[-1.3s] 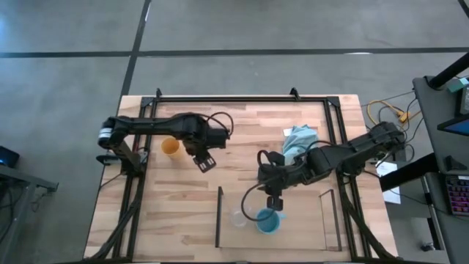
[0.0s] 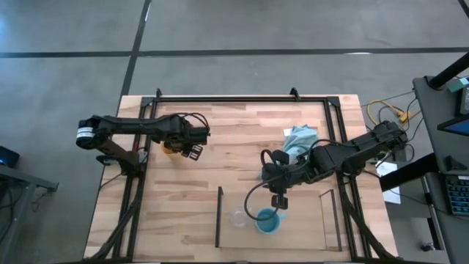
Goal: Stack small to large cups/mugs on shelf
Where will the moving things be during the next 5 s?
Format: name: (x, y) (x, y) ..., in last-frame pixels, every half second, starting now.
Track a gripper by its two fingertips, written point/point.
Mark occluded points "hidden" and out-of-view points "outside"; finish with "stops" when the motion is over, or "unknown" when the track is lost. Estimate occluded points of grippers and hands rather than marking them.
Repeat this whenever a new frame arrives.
yellow cup: (171, 147) (173, 147) (175, 146) (185, 147) (226, 150) (259, 153) (264, 179) (261, 181) stops
robot's left gripper: (179, 147)/(185, 150) (179, 146)/(185, 149) (182, 147)/(185, 149) (192, 149)/(192, 149) (225, 144)/(225, 144) (260, 161)/(260, 161) (261, 183)/(261, 183) (258, 187)/(258, 187) (252, 188)/(252, 188) stops
robot's right gripper: (263, 186)/(264, 182) (263, 185)/(263, 181) (263, 185)/(263, 182) (263, 185)/(263, 181) (271, 173)/(272, 170) (292, 157)/(293, 155) stops

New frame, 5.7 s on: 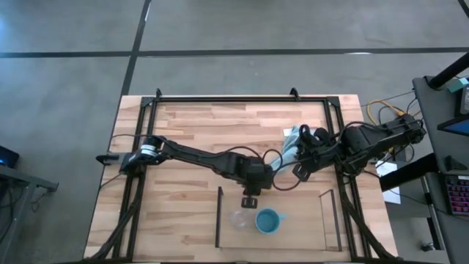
yellow cup: (265, 183) (271, 183) (271, 183) (271, 183) (270, 181) (270, 180) (270, 180) (272, 181) (268, 183) (276, 184) (284, 185)
robot's left gripper: (262, 188)/(262, 190) (268, 187)/(268, 190) (267, 183)/(267, 186) (256, 163)/(257, 167) (252, 156)/(253, 159) stops
robot's right gripper: (295, 156)/(296, 154) (295, 159)/(297, 156) (286, 170)/(287, 168) (281, 176)/(283, 174) (278, 177)/(280, 175) (277, 175)/(281, 172) (276, 175)/(280, 173) (274, 182)/(277, 180) (270, 182)/(273, 180) (273, 181)/(273, 180) (285, 180)/(285, 180)

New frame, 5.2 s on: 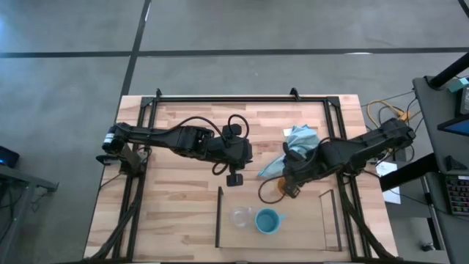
yellow cup: (287, 186) (292, 198) (297, 210) (301, 223) (300, 225) (298, 227) stops
robot's left gripper: (252, 156)/(252, 159) (252, 156)/(252, 159) (253, 156)/(253, 159) (253, 156)/(253, 159) (253, 156)/(253, 159) (252, 156)/(253, 159) (253, 156)/(253, 159) (251, 155)/(251, 158) (210, 134)/(210, 138) (181, 131)/(181, 134) (191, 150)/(190, 153)
robot's right gripper: (292, 179)/(292, 179) (310, 191)/(310, 191) (316, 210)/(316, 210) (309, 218)/(309, 218) (308, 220)/(308, 219) (307, 221)/(308, 220) (310, 223)/(311, 222) (314, 221)/(315, 220) (306, 189)/(306, 188) (306, 168)/(306, 167) (289, 159)/(289, 158)

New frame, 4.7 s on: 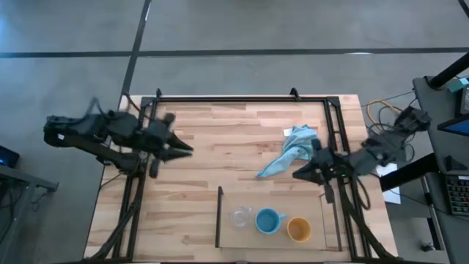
robot's left gripper: (192, 147)/(191, 151) (185, 141)/(185, 144) (185, 149)/(184, 152) (181, 151)/(180, 154) (184, 153)/(184, 155) stops
robot's right gripper: (295, 174)/(295, 173) (294, 153)/(293, 152) (293, 157)/(293, 156) (291, 160)/(291, 160) (289, 159)/(289, 158) (294, 173)/(294, 172) (302, 176)/(302, 176) stops

